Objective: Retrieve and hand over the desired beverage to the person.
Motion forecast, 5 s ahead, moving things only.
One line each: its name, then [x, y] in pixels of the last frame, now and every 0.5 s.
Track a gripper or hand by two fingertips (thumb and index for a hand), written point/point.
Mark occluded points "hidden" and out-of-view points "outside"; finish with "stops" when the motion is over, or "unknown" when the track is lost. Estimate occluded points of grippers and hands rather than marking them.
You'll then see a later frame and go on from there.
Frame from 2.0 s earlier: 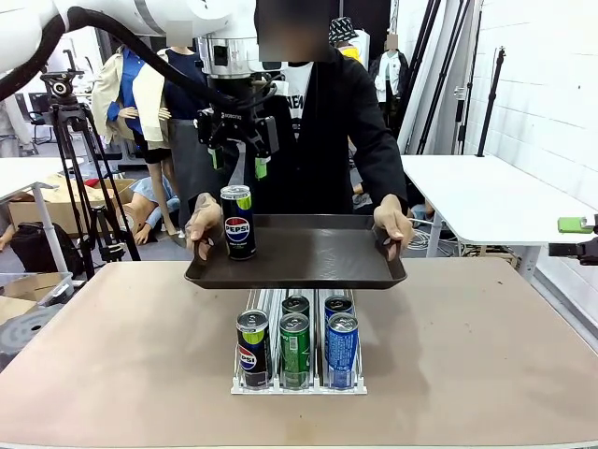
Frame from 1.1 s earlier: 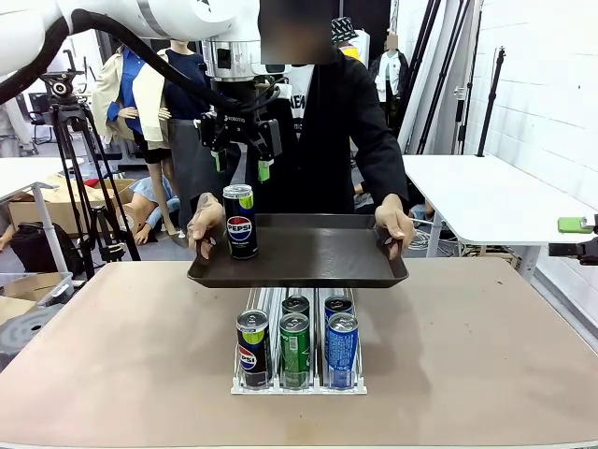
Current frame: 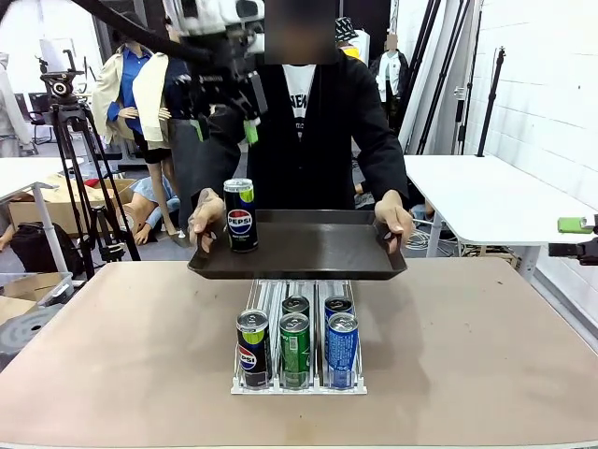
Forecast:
dark brown tray: [298, 243] [300, 193] [305, 174] [302, 195] [302, 215] [300, 223] stops
black Pepsi can: [241, 215] [249, 165] [263, 153] [267, 178] [268, 198] [268, 206] stops
blue Pocari Sweat can: hidden [329, 251] [329, 251] [329, 251] [329, 251] [329, 251] [330, 233] [332, 184] [333, 137] [332, 143] [332, 146]
hand on the left: [197, 231]/[206, 251] [219, 186]/[219, 198] [239, 170]/[239, 181] [245, 194]/[242, 202] [248, 212]/[246, 220] [248, 219]/[247, 228] stops
hand on the right: [399, 230]/[391, 252] [389, 182]/[384, 199] [373, 162]/[370, 175] [360, 185]/[360, 198] [343, 211]/[357, 225] [327, 233]/[349, 247] [319, 229]/[341, 240] [320, 180]/[344, 185] [320, 134]/[345, 129] [319, 140]/[344, 135] [319, 143]/[345, 138]
robot's left gripper: [247, 137]/[204, 136] [189, 122]/[146, 138] [135, 103]/[101, 133] [134, 106]/[101, 137] [135, 104]/[102, 134] [113, 99]/[82, 133] [51, 130]/[32, 172] [25, 161]/[22, 209] [31, 197]/[31, 243] [27, 192]/[27, 239] [27, 192]/[27, 239]

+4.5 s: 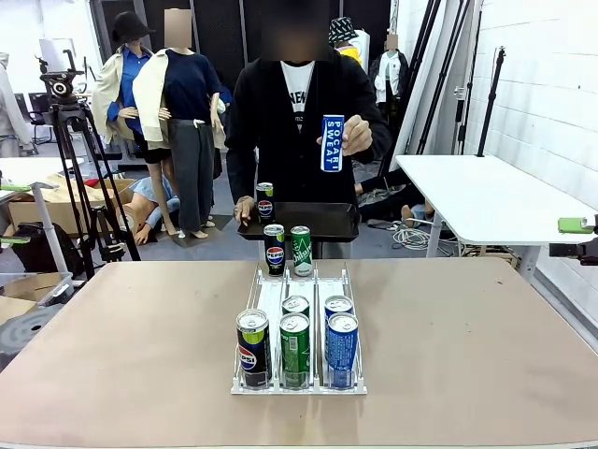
blue Pocari Sweat can: [332, 143] [332, 146] [333, 148] [334, 154] [334, 210] [331, 242] [330, 250] stops
hand on the right: [319, 140]/[344, 135] [319, 143]/[345, 138] [320, 145]/[345, 141] [320, 152]/[346, 147] [322, 206]/[345, 212] [321, 238]/[343, 246] [329, 227]/[354, 247] [338, 211]/[351, 231] [342, 201]/[346, 219] [353, 204]/[351, 218] [363, 207]/[358, 219]
robot's left gripper: [27, 192]/[27, 239] [27, 192]/[27, 239] [27, 192]/[27, 239] [27, 192]/[27, 239] [27, 192]/[27, 239] [27, 192]/[27, 239] [27, 192]/[27, 239] [27, 192]/[27, 239] [27, 192]/[27, 239] [28, 192]/[29, 239] [7, 198]/[11, 249]

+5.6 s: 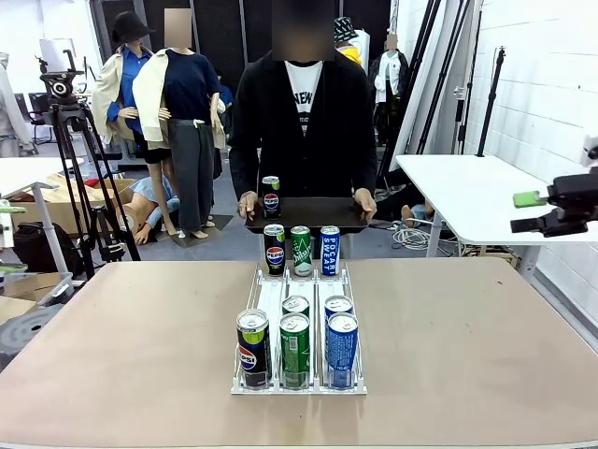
robot's left gripper: [24, 217]/[25, 269] [34, 231]/[32, 284] stops
robot's right gripper: [506, 225]/[508, 199] [462, 203]/[452, 179] [418, 213]/[397, 199] [392, 229]/[363, 226] [372, 256]/[336, 264] [375, 278]/[337, 293] [376, 297]/[337, 312] [365, 311]/[327, 326] [362, 322]/[324, 337] [360, 329]/[323, 345] [352, 334]/[329, 344]

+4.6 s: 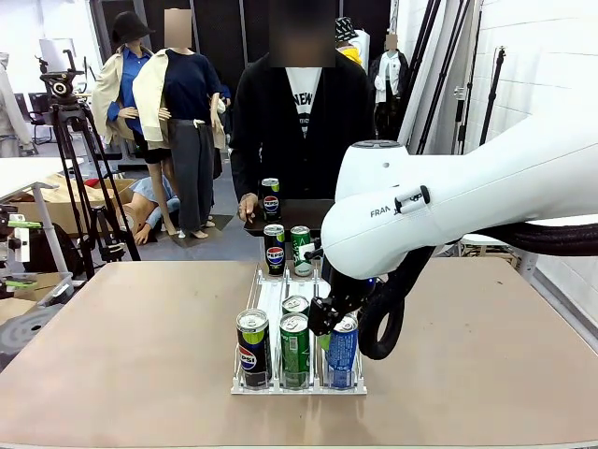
dark brown tray: [306, 217] [306, 217] [306, 217] [306, 217] [306, 217] [307, 217] [307, 216] [307, 215] [307, 215] [306, 212] [298, 191]
black Pepsi can: [271, 199] [271, 199] [271, 199] [272, 199] [272, 199] [273, 198] [273, 197] [273, 197] [272, 197] [270, 194] [260, 172]
blue Pocari Sweat can: [341, 351] [341, 351] [341, 351] [347, 330] [375, 286] [420, 245] [474, 230] [512, 231] [517, 233] stops
blue Pocari Sweat can: [338, 331] [338, 331] [338, 331] [338, 331] [340, 341] [341, 351] stops
hand on the left: [249, 212]/[250, 222] [249, 212]/[250, 222] [249, 212]/[251, 222] [249, 212]/[252, 222] [250, 212]/[252, 221] [251, 211]/[253, 220] [251, 210]/[253, 220] [251, 210]/[253, 220] [250, 209]/[253, 218] [248, 207]/[250, 216] [236, 183]/[238, 195]
hand on the right: outside outside outside outside outside [369, 209]/[364, 221] [369, 209]/[364, 220] [369, 208]/[364, 220] [369, 207]/[364, 219] [368, 205]/[363, 216] [366, 176]/[361, 189]
robot's right gripper: [358, 331]/[324, 345] [352, 334]/[329, 344] [353, 334]/[330, 344] [359, 321]/[335, 330] [395, 259]/[370, 267] [434, 225]/[411, 233] [494, 208]/[472, 216] [539, 212]/[518, 219] [531, 214]/[511, 221] stops

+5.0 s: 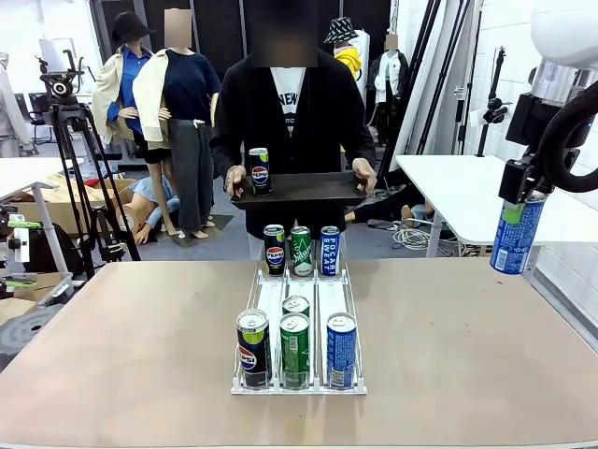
dark brown tray: [298, 191] [302, 199] [304, 220] [305, 238] [299, 239] [305, 243] [307, 247] [308, 249] stops
black Pepsi can: [260, 172] [256, 176] [251, 194] [248, 210] [242, 212] [247, 216] [249, 218] [249, 220] stops
blue Pocari Sweat can: [517, 233] [517, 233] [517, 233] [516, 233] [483, 206] [446, 181] [409, 167] [379, 173] [361, 188] [343, 204] [334, 219]
hand on the left: [236, 183]/[238, 195] [229, 186]/[230, 205] [221, 203]/[222, 225] [211, 220]/[215, 245] [206, 222]/[209, 247] [209, 224]/[214, 251] [208, 229]/[215, 253] [208, 235]/[216, 255] [206, 236]/[215, 257] stops
hand on the right: [366, 176]/[361, 189] [376, 180]/[375, 198] [390, 199]/[388, 222] [402, 214]/[392, 241] [398, 214]/[389, 242] [406, 219]/[396, 247] [410, 232]/[399, 252] [411, 239]/[401, 254] [411, 241]/[401, 256] stops
robot's right gripper: [531, 214]/[511, 221] [531, 214]/[511, 221] [531, 214]/[511, 221] [529, 213]/[509, 221] [494, 184]/[475, 193] [456, 159]/[439, 170] [414, 145]/[399, 157] [375, 151]/[360, 163] [351, 170]/[337, 179] [342, 188]/[329, 195] [340, 202]/[328, 209]

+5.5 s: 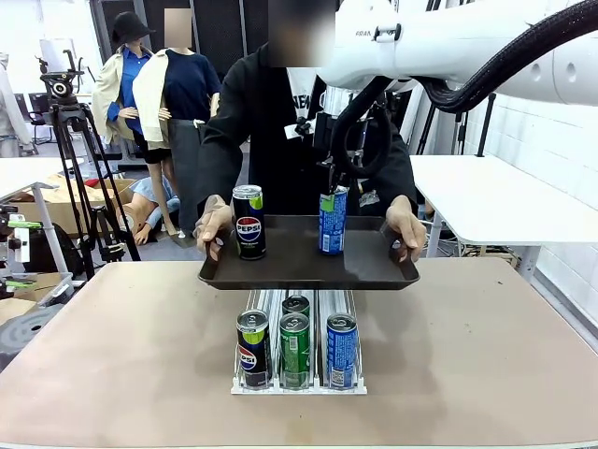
dark brown tray: [308, 252] [308, 250] [308, 247] [307, 246] [306, 246] [308, 240] [327, 212] [371, 176] [413, 162] [438, 166] [452, 168]
black Pepsi can: [249, 223] [249, 220] [249, 218] [249, 217] [248, 217] [251, 211] [274, 186] [331, 155] [397, 146] [437, 153] [458, 157]
blue Pocari Sweat can: [333, 220] [332, 218] [331, 215] [330, 214] [329, 214] [331, 209] [345, 183] [376, 151] [406, 141] [428, 147] [441, 152]
hand on the left: [206, 238]/[215, 258] [206, 236]/[215, 256] [206, 234]/[215, 254] [205, 234]/[215, 253] [204, 233]/[213, 253] [207, 227]/[216, 247] [236, 200]/[244, 219] [306, 169]/[316, 188] [387, 163]/[394, 174] [437, 169]/[441, 177] [463, 175]/[466, 181]
hand on the right: [413, 244]/[402, 259] [412, 242]/[401, 257] [411, 239]/[401, 254] [410, 239]/[400, 253] [409, 238]/[399, 253] [409, 231]/[399, 246] [413, 198]/[405, 214] [423, 158]/[418, 171] [426, 145]/[423, 154] [428, 148]/[425, 156] [434, 150]/[431, 157]
robot's right gripper: [339, 203]/[327, 210] [342, 180]/[323, 191] [352, 162]/[331, 175] [352, 164]/[331, 177] [352, 164]/[331, 177] [375, 163]/[353, 166] [430, 164]/[408, 154] [488, 221]/[466, 206] [485, 239]/[475, 214] [482, 237]/[485, 205] [489, 239]/[496, 206]

